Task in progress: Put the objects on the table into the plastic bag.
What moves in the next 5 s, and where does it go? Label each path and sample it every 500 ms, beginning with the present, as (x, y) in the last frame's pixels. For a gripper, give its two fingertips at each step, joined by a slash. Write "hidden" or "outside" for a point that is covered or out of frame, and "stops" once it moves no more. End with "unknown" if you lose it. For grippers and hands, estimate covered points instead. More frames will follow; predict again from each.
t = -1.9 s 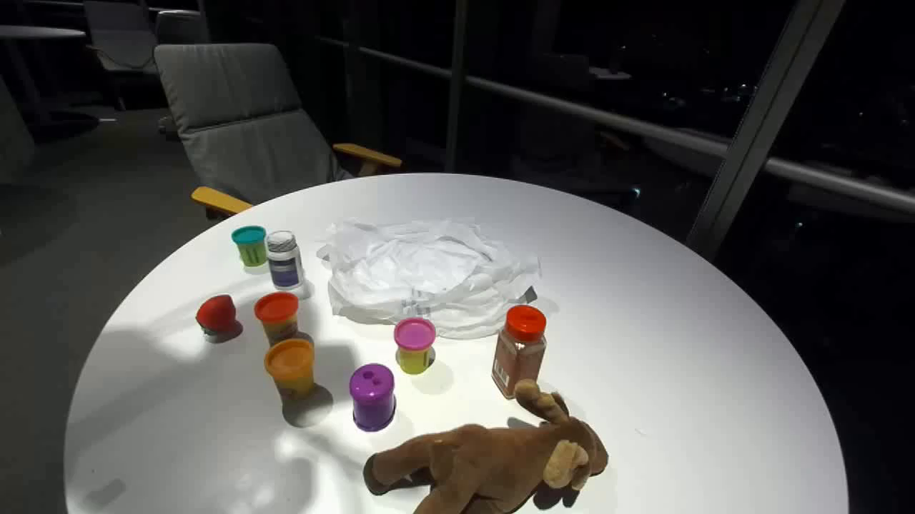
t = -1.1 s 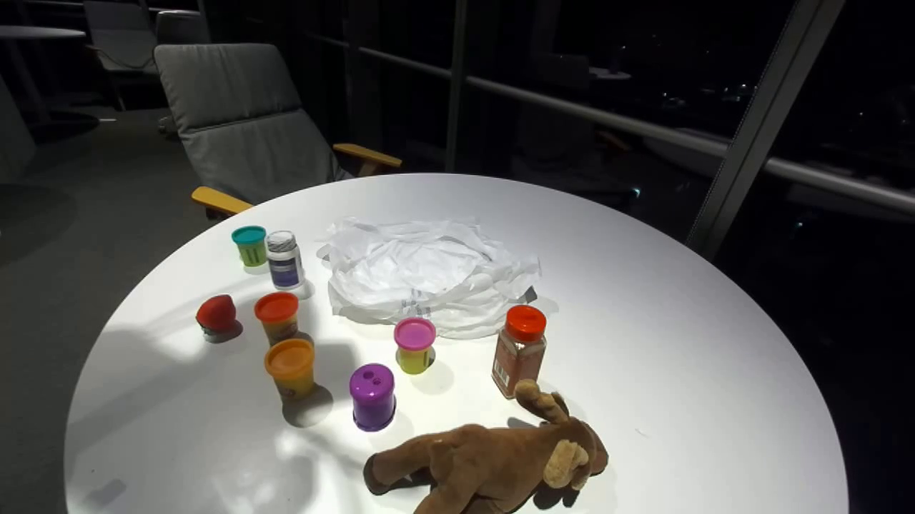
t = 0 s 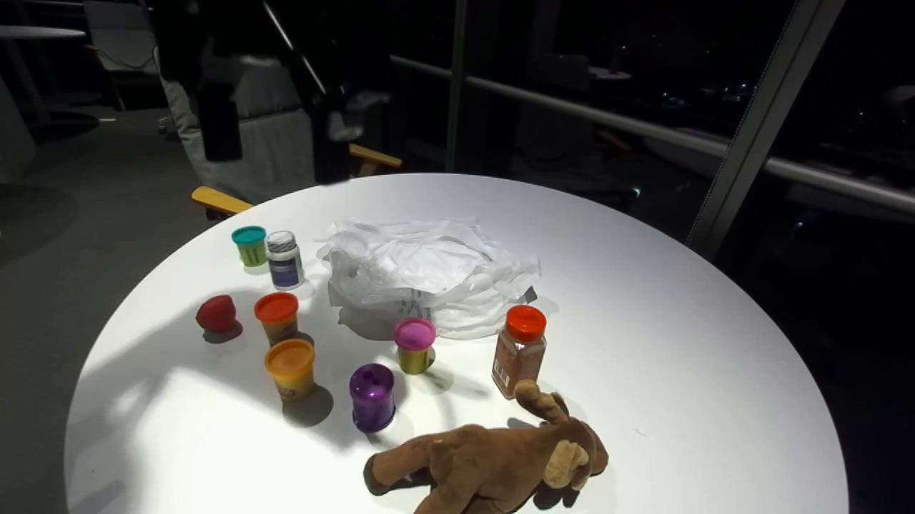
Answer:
yellow dough tub with pink lid: (415, 346) (415, 346) (415, 346) (415, 346) (415, 346) (415, 345) (416, 341) (412, 308) (415, 259) (436, 265) (445, 275)
gripper: (336, 179)/(233, 161) (377, 318)/(299, 290) (384, 320)/(307, 292) (397, 333)/(321, 311) (427, 340)/(361, 319) (452, 359)/(391, 336) (441, 357)/(406, 343) (436, 324)/(403, 311) (429, 253)/(404, 241) (454, 285)/(435, 272) (465, 276)/(433, 254)

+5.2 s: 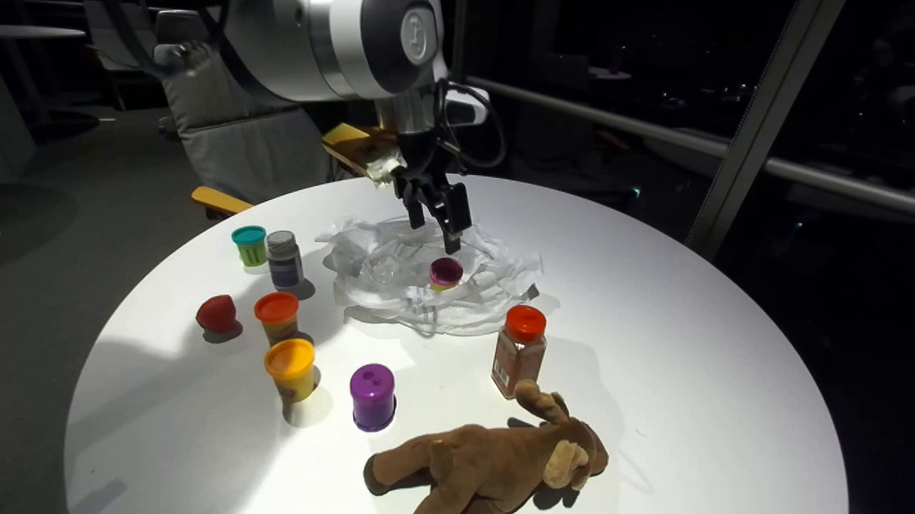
yellow dough tub with orange lid: (292, 368) (292, 368) (292, 368) (292, 368) (292, 368) (290, 368) (289, 360) (316, 326) (362, 278) (397, 264) (414, 271)
gripper: (454, 251)/(420, 229) (339, 267)/(307, 239) (231, 384)/(192, 344) (285, 380)/(239, 338) (285, 405)/(239, 360) (318, 381)/(275, 341) (308, 390)/(279, 365) (317, 333)/(296, 319) (372, 253)/(355, 241) (417, 294)/(405, 278) (418, 290)/(402, 268)

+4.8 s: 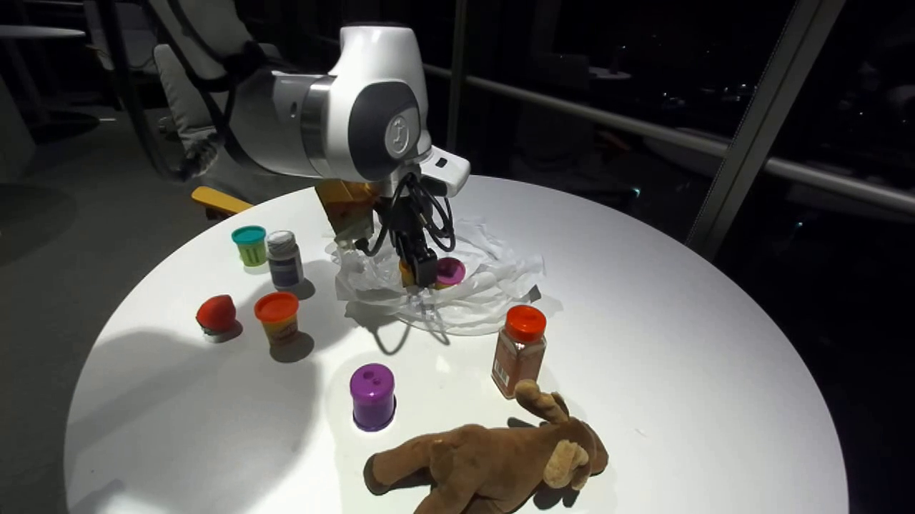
yellow dough tub with red lid: (279, 318) (279, 318) (279, 318) (279, 318) (280, 318) (282, 306) (290, 241) (335, 235) (386, 237) (386, 257) (387, 257)
gripper: (421, 293)/(410, 276) (405, 267)/(380, 238) (328, 251)/(297, 225) (277, 323)/(241, 295) (287, 341)/(252, 309) (280, 335)/(261, 319) (290, 261)/(270, 253) (363, 211)/(345, 204) (392, 250)/(378, 239) (389, 269)/(376, 256) (375, 237)/(350, 215)

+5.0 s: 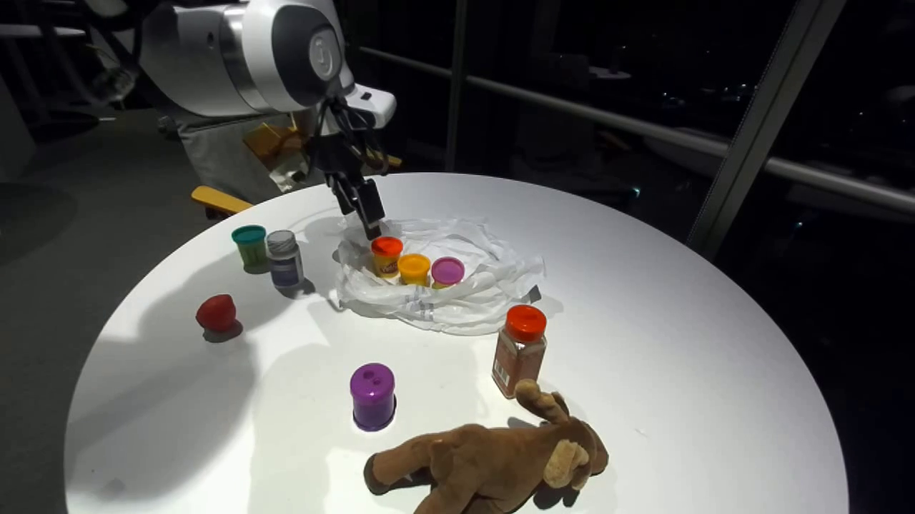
purple plastic cup: (373, 397) (373, 397) (373, 397) (373, 397) (373, 397) (373, 397) (373, 398) (377, 373) (395, 281) (419, 219) (440, 238)
gripper: (375, 237)/(350, 215) (305, 240)/(276, 225) (285, 323)/(246, 310) (337, 407)/(283, 367) (369, 401)/(317, 355) (381, 425)/(333, 373) (394, 411)/(357, 371) (388, 411)/(360, 385) (402, 249)/(378, 237) (430, 221)/(410, 211) (451, 236)/(434, 225)

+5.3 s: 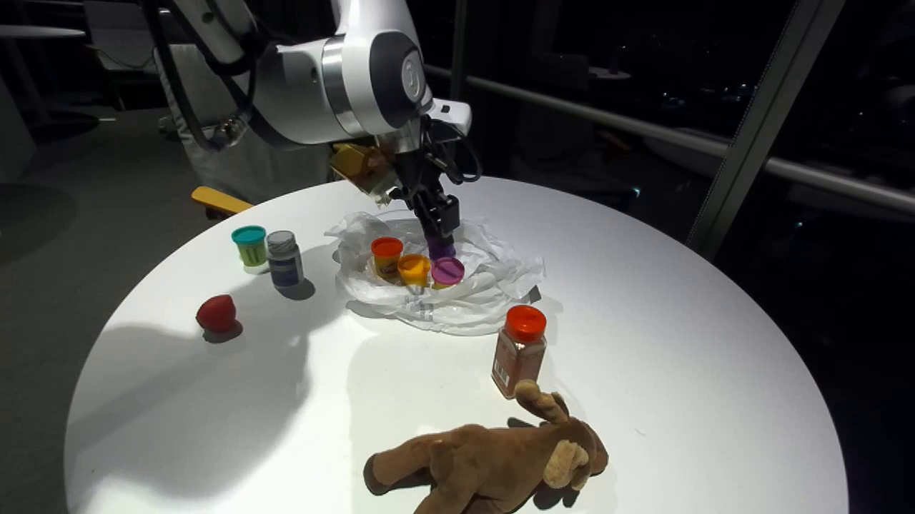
red toy strawberry: (216, 314) (216, 314) (216, 314) (216, 314) (216, 314) (216, 314) (217, 315) (220, 316) (252, 280) (330, 215) (402, 201)
gripper: (447, 244)/(431, 233) (452, 222)/(423, 203) (353, 194)/(325, 179) (217, 268)/(190, 247) (184, 317)/(149, 286) (205, 325)/(167, 291) (224, 333)/(187, 298) (239, 325)/(217, 305) (258, 293)/(239, 276) (347, 205)/(329, 192) (421, 209)/(406, 196)

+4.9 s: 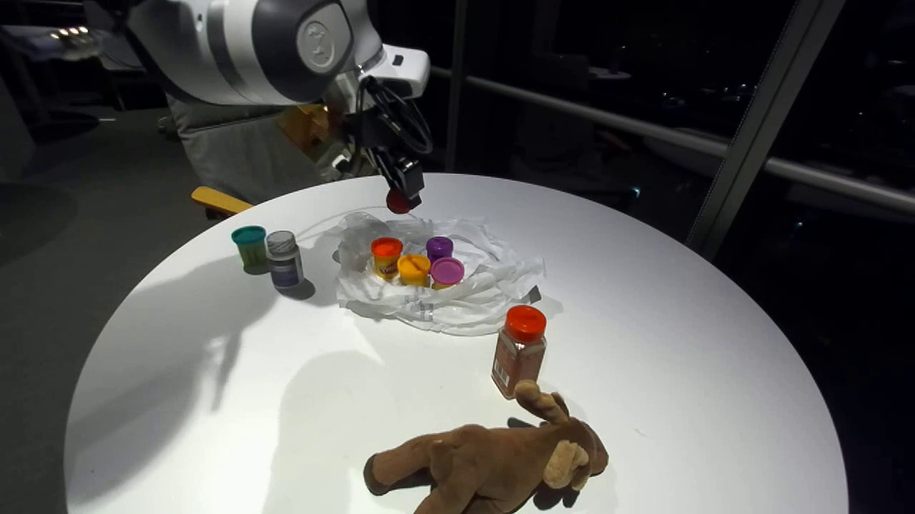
red toy strawberry: (402, 198) (404, 214) (407, 230) (409, 241) stops
gripper: (414, 204)/(399, 191) (441, 234)/(428, 221) (433, 232)/(420, 219) (420, 231)/(398, 214) (363, 178)/(337, 164) (270, 172)/(246, 165) (238, 223)/(212, 209) (266, 252)/(238, 229) (281, 260)/(251, 235) (289, 256)/(270, 240) (293, 248)/(278, 237)

